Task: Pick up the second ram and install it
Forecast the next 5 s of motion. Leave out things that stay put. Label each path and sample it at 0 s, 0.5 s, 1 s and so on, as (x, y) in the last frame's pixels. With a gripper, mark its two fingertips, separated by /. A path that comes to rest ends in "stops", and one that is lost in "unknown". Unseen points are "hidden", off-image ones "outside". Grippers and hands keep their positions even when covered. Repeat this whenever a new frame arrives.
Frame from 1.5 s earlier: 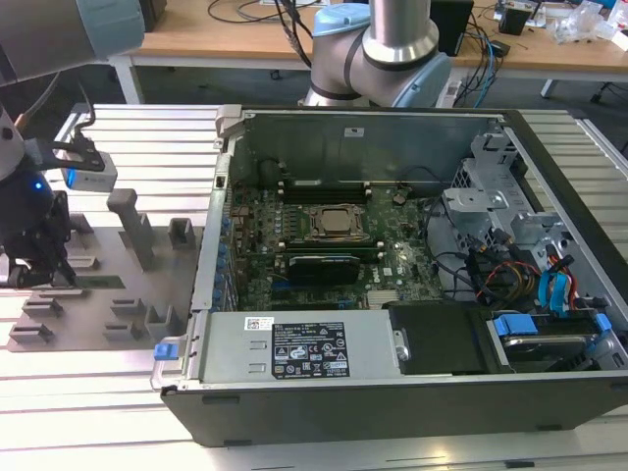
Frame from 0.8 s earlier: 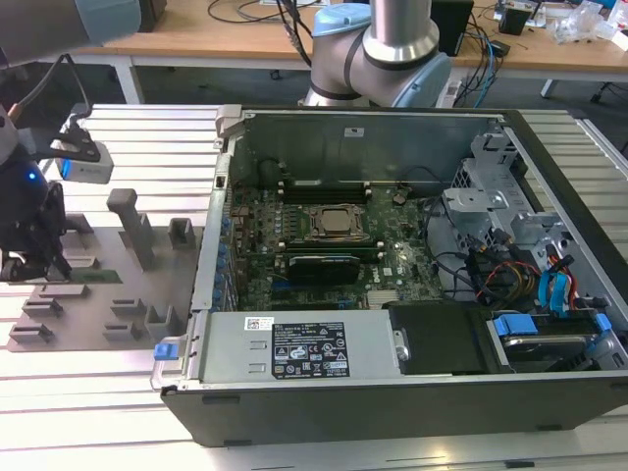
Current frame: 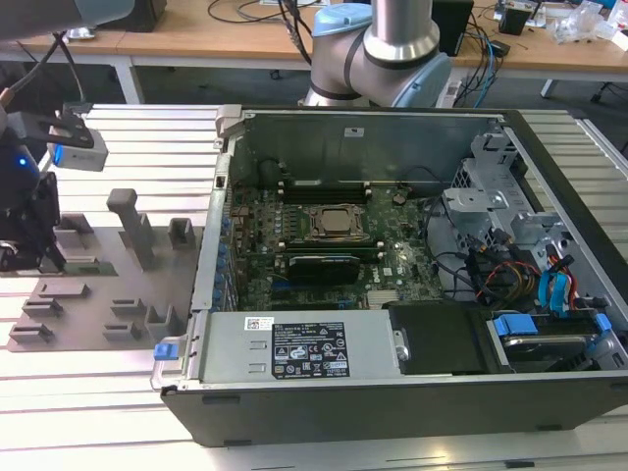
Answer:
green RAM stick: (54, 269) (47, 260) (41, 252) (34, 243) (27, 235) (18, 225) (10, 216) (3, 207) (17, 205) (31, 202) (45, 200)
gripper: (59, 267)/(58, 268) (53, 259)/(53, 261) (47, 250)/(46, 252) (39, 239)/(38, 241) (31, 229)/(30, 231) (25, 221)/(24, 222) (18, 210)/(17, 212) (11, 201)/(10, 203) (5, 193)/(4, 195) (9, 193)/(8, 195) (36, 193)/(35, 195)

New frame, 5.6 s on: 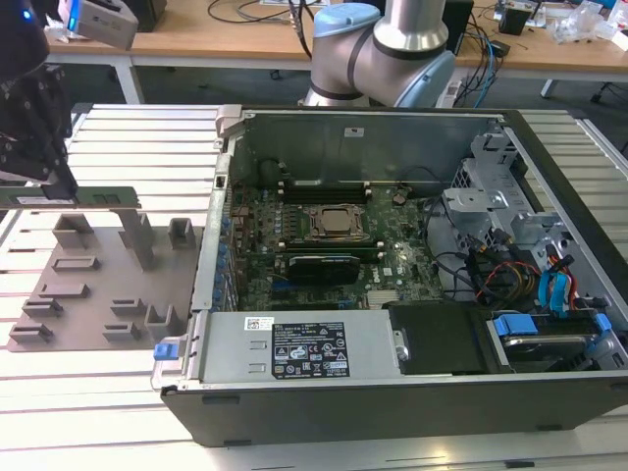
green RAM stick: (62, 197) (79, 197) (98, 197) (119, 197) (150, 197) (177, 197) (199, 196) (225, 196) (248, 194) (268, 192) (291, 182)
gripper: (71, 192)/(71, 194) (93, 192)/(93, 194) (113, 192)/(112, 194) (132, 192)/(131, 194) (158, 191)/(157, 193) (186, 191)/(186, 193) (212, 191)/(212, 193) (234, 190)/(233, 192) (253, 190)/(253, 192) (277, 186)/(277, 188) (298, 175)/(298, 177)

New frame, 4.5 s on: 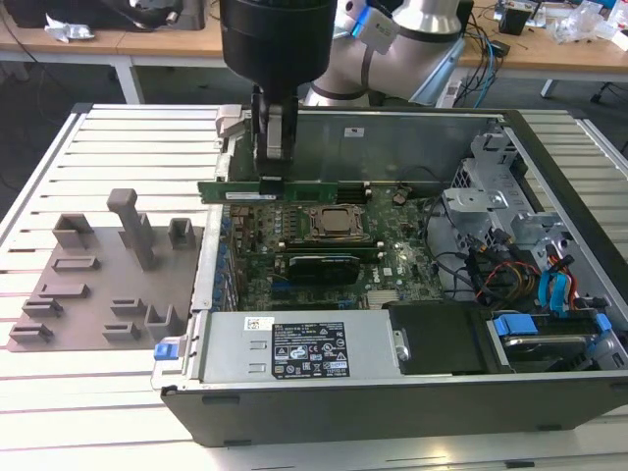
green RAM stick: (268, 192) (291, 182) (309, 178) (322, 184) (335, 191) (347, 197) (360, 203) (366, 203) (372, 204) (378, 204) (376, 208)
gripper: (277, 186)/(277, 188) (298, 175)/(298, 177) (322, 170)/(322, 171) (338, 177)/(338, 179) (355, 188)/(355, 189) (363, 198)/(363, 200) (363, 199)/(364, 200) (375, 199)/(375, 201) stops

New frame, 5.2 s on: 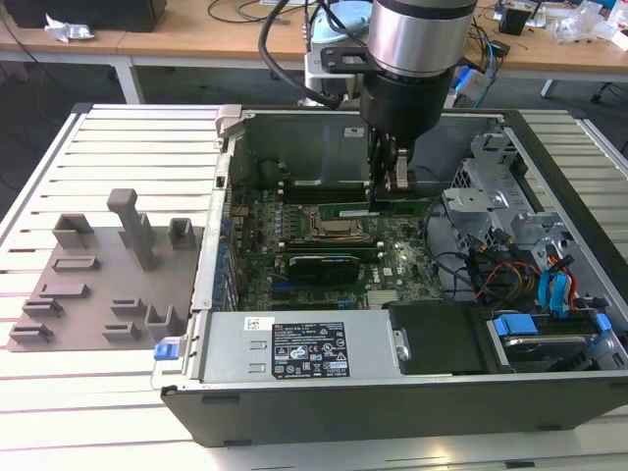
green RAM stick: (375, 210) (374, 215) (373, 220) (372, 225) (371, 231) (370, 235) (369, 237) (365, 233) (360, 229) (351, 225) (342, 220)
gripper: (376, 206)/(376, 208) (375, 210)/(375, 212) (374, 216)/(374, 217) (373, 221)/(373, 222) (372, 225)/(372, 227) (371, 230)/(371, 231) (370, 233)/(370, 235) (367, 230)/(367, 232) (361, 224)/(361, 226) (354, 216)/(354, 217) (341, 215)/(342, 216)

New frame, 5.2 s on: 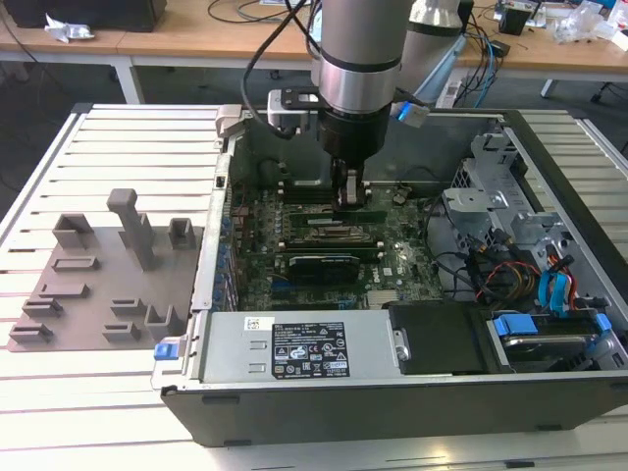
green RAM stick: (339, 219) (334, 225) (333, 230) (333, 235) (333, 236) (332, 238) stops
gripper: (339, 215)/(339, 217) (335, 220)/(335, 221) (334, 229)/(334, 230) (335, 230)/(335, 232) (335, 232)/(335, 233) (334, 233)/(335, 234) stops

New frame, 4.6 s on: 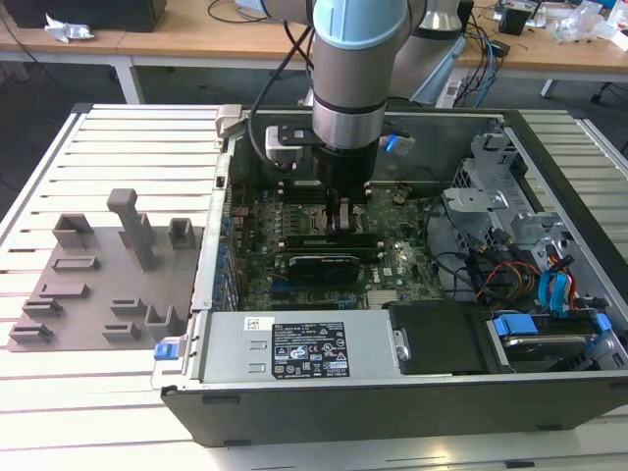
gripper: (334, 237)/(334, 239) (334, 237)/(334, 239) (333, 239)/(334, 240) (333, 239)/(334, 241) (334, 231)/(335, 236) (336, 212)/(337, 212) (337, 211)/(337, 211) (346, 214)/(346, 214) (367, 224)/(367, 224) (367, 236)/(367, 237) (362, 231)/(362, 231)

